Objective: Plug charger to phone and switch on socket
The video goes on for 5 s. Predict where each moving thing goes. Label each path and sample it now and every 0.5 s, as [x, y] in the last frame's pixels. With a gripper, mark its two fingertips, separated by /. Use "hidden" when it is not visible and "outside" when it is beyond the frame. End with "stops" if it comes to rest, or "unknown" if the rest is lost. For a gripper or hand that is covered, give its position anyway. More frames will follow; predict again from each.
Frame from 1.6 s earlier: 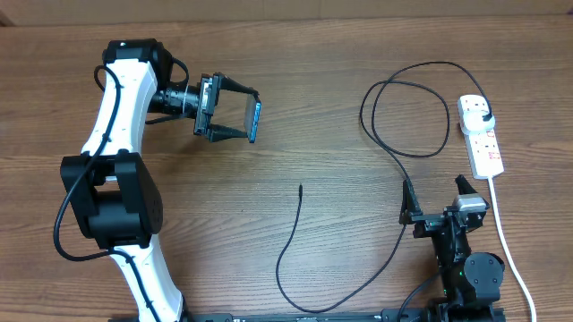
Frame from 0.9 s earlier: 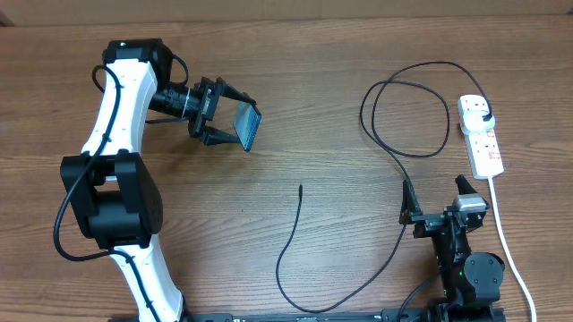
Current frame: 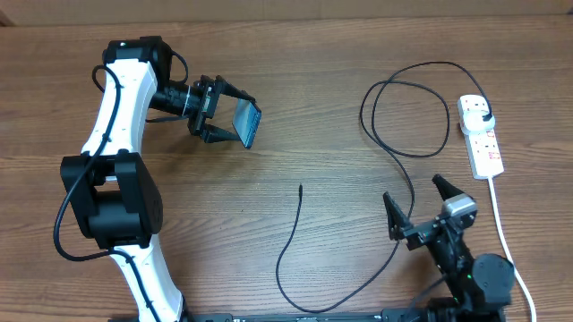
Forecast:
blue-screen smartphone: [246, 123] [246, 124] [245, 125] [253, 126] [275, 129] [294, 133] [311, 139] [327, 144] [336, 146] [339, 146] [341, 146]
robot's left gripper: [242, 133]/[252, 100] [242, 133]/[252, 100] [242, 133]/[252, 100] [241, 140]/[254, 109] [265, 142]/[279, 113] [298, 146]/[311, 117] [310, 150]/[320, 121] [328, 154]/[338, 124] [336, 156]/[345, 127] stops
robot's right gripper: [388, 195]/[433, 177] [389, 164]/[435, 146] [344, 140]/[365, 140] [340, 137]/[357, 148] [327, 139]/[345, 145] [328, 137]/[347, 145] [329, 136]/[349, 145] [331, 135]/[350, 146] [336, 138]/[346, 144] [339, 139]/[345, 143] [342, 140]/[345, 142]

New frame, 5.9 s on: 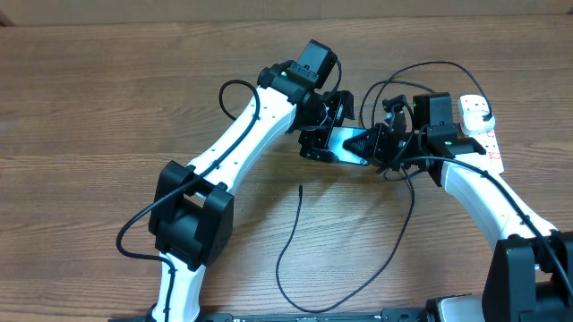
blue-screen smartphone: [343, 146] [347, 140] [346, 125] [343, 103] [331, 94] [316, 98] [312, 99] stops
robot's left gripper: [337, 158]/[351, 117] [322, 145]/[350, 110] [268, 113]/[290, 75] [252, 101]/[260, 62] [273, 104]/[280, 65] [294, 105]/[305, 66] [302, 105]/[314, 66] [303, 107]/[313, 66] [304, 107]/[313, 66] [304, 105]/[313, 69] [306, 98]/[311, 77]
robot's right gripper: [347, 146]/[347, 146] [355, 145]/[355, 145] [353, 124]/[353, 124] [352, 105]/[352, 105] [338, 97]/[338, 97] [321, 100]/[321, 100] [316, 103]/[316, 103] [319, 100]/[319, 100] [315, 100]/[315, 100] stops

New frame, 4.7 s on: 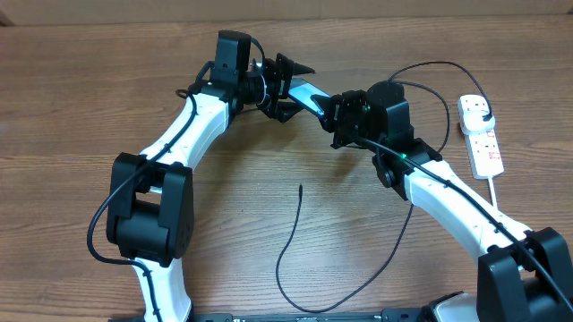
blue-screen smartphone: [310, 98] [309, 100] [309, 100] [309, 100] [309, 99] [309, 101] [310, 102] [298, 104] [283, 110] [274, 116] [272, 116]
robot's left gripper: [304, 103]/[312, 71] [306, 96]/[310, 78] [307, 92]/[310, 83] [307, 90]/[309, 85] [308, 88]/[308, 86] [308, 89]/[308, 88] [310, 90]/[310, 90] [295, 93]/[296, 92] [270, 99]/[270, 98] stops
robot's right gripper: [314, 101]/[314, 101] [314, 104]/[314, 104] [313, 104]/[313, 104] [312, 102]/[312, 102] [312, 102]/[312, 102] [312, 96]/[311, 106] [309, 85]/[307, 118] [303, 88]/[309, 125] [298, 98]/[311, 131] [319, 121]/[337, 155] [334, 154]/[365, 176]

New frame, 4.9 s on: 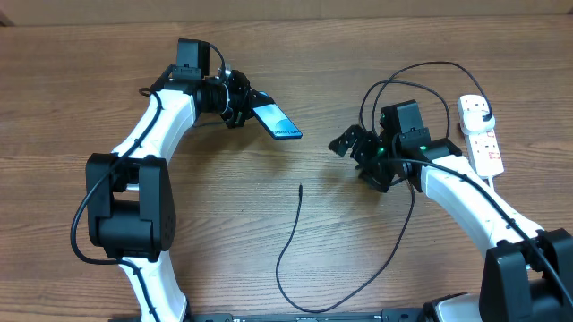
blue-screen smartphone: [273, 116] [270, 113] [267, 109] [256, 106] [245, 104] stops
robot's left gripper: [271, 102]/[271, 101] [271, 101]/[271, 100] [261, 93]/[261, 93] [249, 91]/[249, 90] [240, 89]/[240, 89] stops
robot's right gripper: [333, 149]/[362, 173] [318, 192]/[355, 199] [299, 195]/[341, 197] [291, 186]/[333, 190] [289, 190]/[329, 192] [287, 190]/[324, 192] [295, 196]/[320, 197] [299, 198]/[312, 199] [299, 198]/[310, 198] [299, 197]/[307, 197] [299, 196]/[306, 196]

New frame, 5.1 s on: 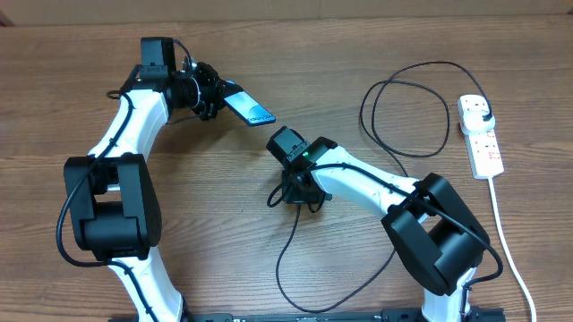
blue-screen smartphone: [245, 104] [245, 104] [246, 104] [251, 83] [255, 77] [256, 75] [257, 74] [257, 72] [257, 69] [257, 67] [256, 62]
black charger cable: [392, 161] [392, 161] [391, 160] [388, 158] [387, 153] [389, 150] [389, 149] [388, 149] stops
robot's left gripper: [240, 90]/[240, 89] [240, 90]/[240, 89] [241, 89]/[241, 89] [255, 61]/[255, 60] [263, 54]/[263, 53] [263, 53]/[263, 52] [263, 52]/[263, 52] [261, 49]/[261, 49] [261, 46]/[261, 45] [260, 44]/[260, 44] [259, 37]/[259, 36]
robot's right gripper: [302, 196]/[303, 196] [305, 201]/[305, 201] [304, 180]/[304, 180] [285, 171]/[285, 171] [295, 145]/[295, 145] [322, 114]/[322, 114] [311, 115]/[311, 115] [309, 110]/[309, 110] [309, 128]/[309, 128] [301, 133]/[301, 133] [284, 129]/[284, 129]

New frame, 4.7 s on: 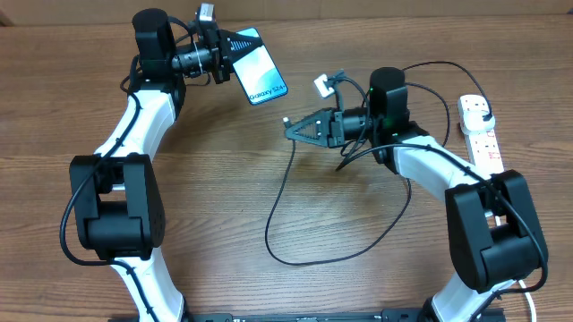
blue-screen smartphone: [257, 66] [256, 60] [258, 52] [260, 51] [259, 56] [258, 58] [260, 57] [261, 58] [261, 61] stops
robot's left gripper: [259, 43]/[259, 42] [259, 36]/[259, 35] [261, 26]/[261, 25] [261, 25]/[261, 25] [264, 32]/[264, 32] [265, 34]/[265, 34] [267, 33]/[267, 33] [269, 33]/[268, 33] stops
robot's right gripper: [286, 133]/[286, 133] [283, 124]/[283, 124] [276, 114]/[276, 114] [272, 113]/[272, 113] [272, 112]/[272, 112] [272, 110]/[272, 110] [272, 110]/[272, 110] [272, 110]/[272, 110] [272, 116]/[272, 116] stops

